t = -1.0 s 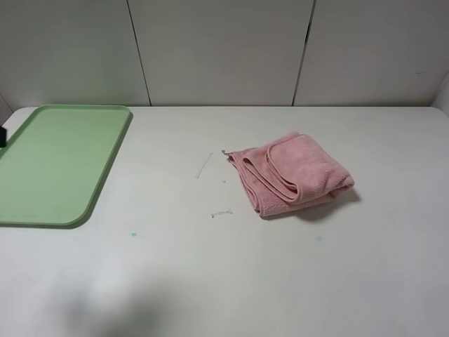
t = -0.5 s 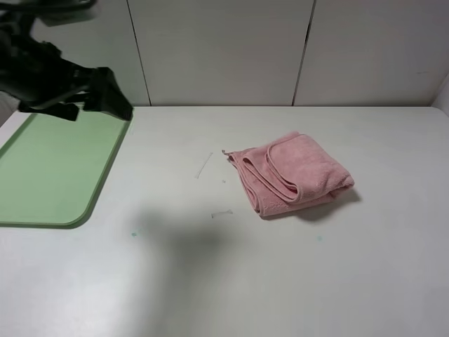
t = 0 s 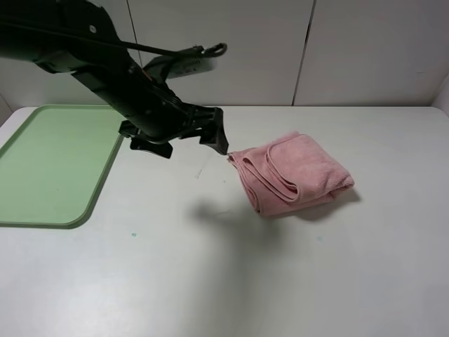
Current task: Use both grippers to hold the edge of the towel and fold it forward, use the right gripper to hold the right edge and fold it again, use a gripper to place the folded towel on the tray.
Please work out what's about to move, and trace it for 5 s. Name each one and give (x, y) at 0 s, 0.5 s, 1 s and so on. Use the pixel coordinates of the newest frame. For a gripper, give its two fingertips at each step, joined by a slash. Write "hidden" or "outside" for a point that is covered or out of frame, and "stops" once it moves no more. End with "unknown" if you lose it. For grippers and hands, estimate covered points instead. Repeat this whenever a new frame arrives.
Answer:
folded pink towel: (292, 173) (292, 173) (292, 173) (292, 174) (294, 174) (296, 174) (290, 175) (280, 177) (247, 172) (187, 156) (134, 143)
left gripper: (169, 157)/(226, 154) (201, 175)/(258, 168) (218, 184)/(273, 175) (228, 192)/(281, 180) (240, 189)/(282, 179) (256, 186)/(273, 182) (254, 180)/(264, 177) (246, 171)/(256, 169) (222, 152)/(232, 152) (169, 134)/(177, 134) (114, 123)/(122, 124)

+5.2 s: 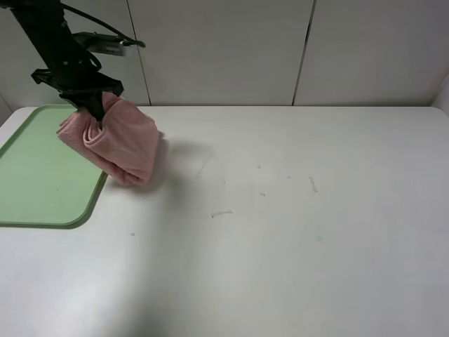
folded pink towel: (114, 138) (84, 143) (61, 143) (61, 148) stops
left gripper: (93, 120)/(101, 121) (56, 131)/(63, 132) (28, 131)/(41, 133) (9, 124)/(57, 129) (1, 124)/(55, 129) (0, 111)/(43, 115) (0, 93)/(32, 97) outside outside outside outside

